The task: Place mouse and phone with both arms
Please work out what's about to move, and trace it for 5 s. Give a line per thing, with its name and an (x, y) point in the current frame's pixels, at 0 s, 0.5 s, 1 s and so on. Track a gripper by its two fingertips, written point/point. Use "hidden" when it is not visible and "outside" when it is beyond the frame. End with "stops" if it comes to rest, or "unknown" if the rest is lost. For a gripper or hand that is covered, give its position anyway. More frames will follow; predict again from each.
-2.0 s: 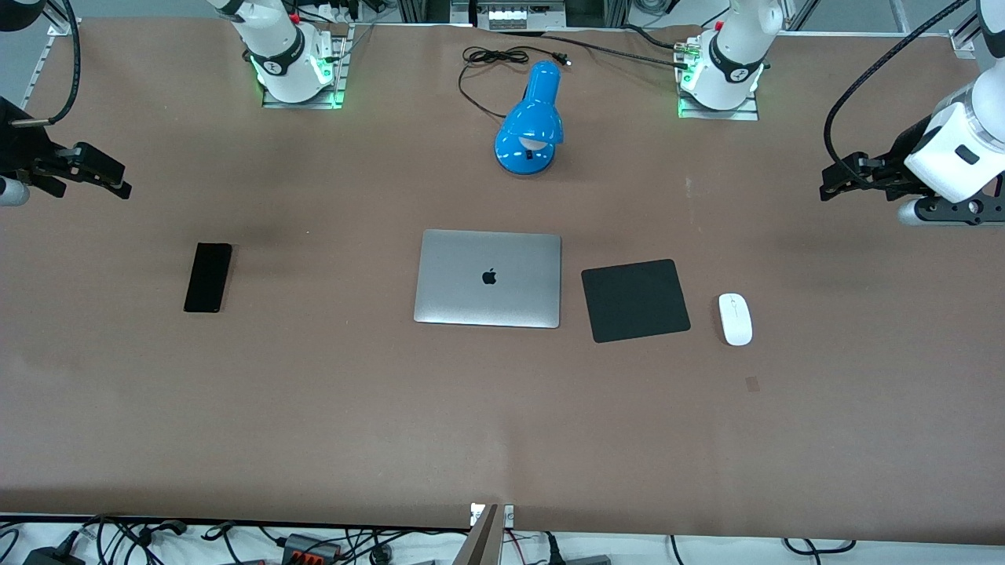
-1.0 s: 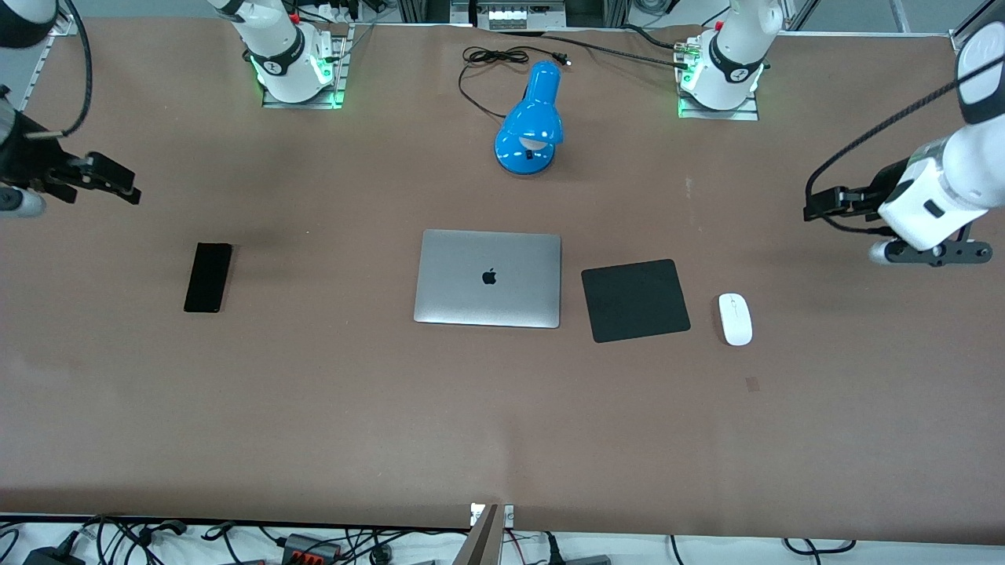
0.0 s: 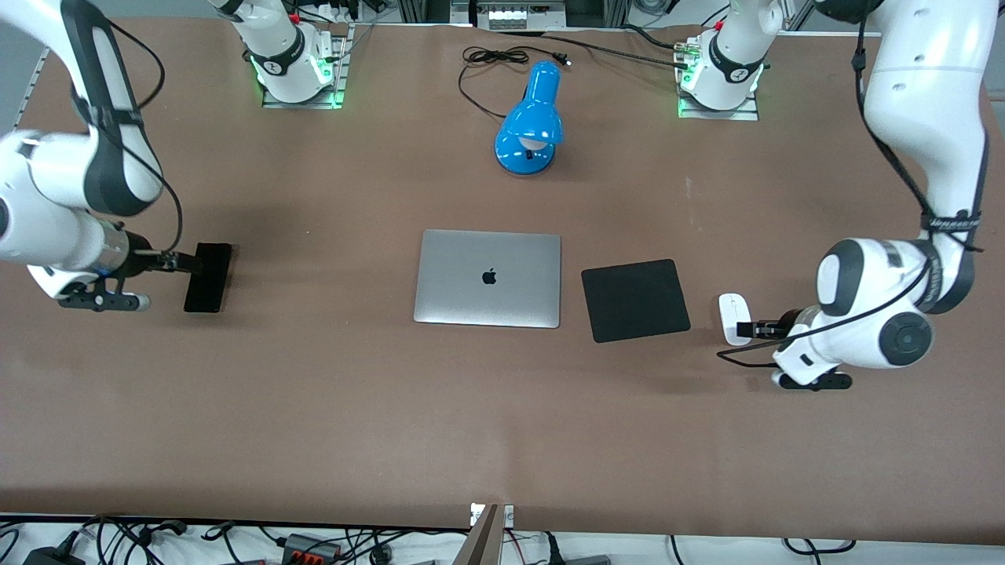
black phone: (209, 278) (209, 278) (209, 278) (209, 278) (209, 278) (208, 278) (204, 279) (233, 285) (294, 288) (355, 292) (376, 290)
white computer mouse: (735, 319) (735, 319) (735, 319) (735, 319) (737, 320) (708, 312) (647, 292) (635, 293) stops
robot's left gripper: (739, 328)/(782, 328) (725, 324)/(766, 326) (720, 320)/(761, 323) (718, 319)/(759, 322) (722, 318)/(750, 320) (700, 313)/(727, 316) (633, 291)/(659, 295) (618, 291)/(644, 295) (625, 293)/(650, 296) (634, 298)/(675, 302) (743, 306)/(791, 301)
robot's right gripper: (152, 266)/(197, 269) (175, 283)/(215, 287) (190, 279)/(228, 282) (187, 280)/(226, 283) (189, 280)/(228, 282) (191, 280)/(223, 282) (187, 282)/(220, 283) (209, 295)/(245, 294) (294, 297)/(328, 297) (339, 296)/(372, 297) (356, 293)/(389, 297)

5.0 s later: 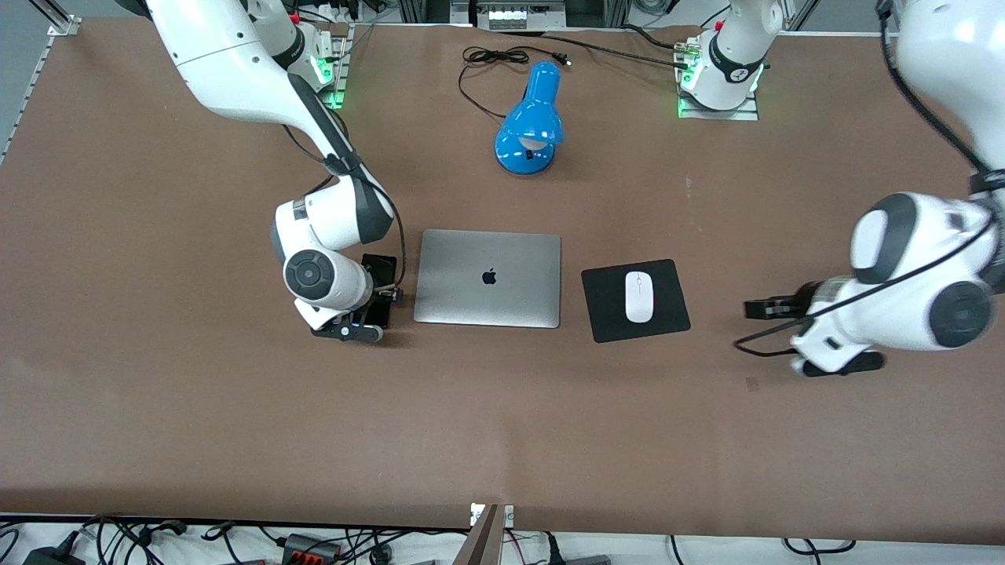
robot's left gripper: (749, 305)/(797, 300) (829, 248)/(887, 242) (835, 233)/(898, 227) (814, 214)/(877, 211) (798, 212)/(863, 210) (804, 209)/(865, 204) (805, 204)/(866, 199) (806, 204)/(867, 199) stops
robot's right gripper: (357, 293)/(390, 296) (366, 292)/(398, 295) (370, 289)/(402, 292) (367, 282)/(399, 285) (367, 279)/(403, 281) (337, 282)/(381, 287) (248, 293)/(302, 296) (92, 277)/(157, 281) (31, 269)/(97, 271) (60, 238)/(122, 239) (71, 204)/(131, 205)

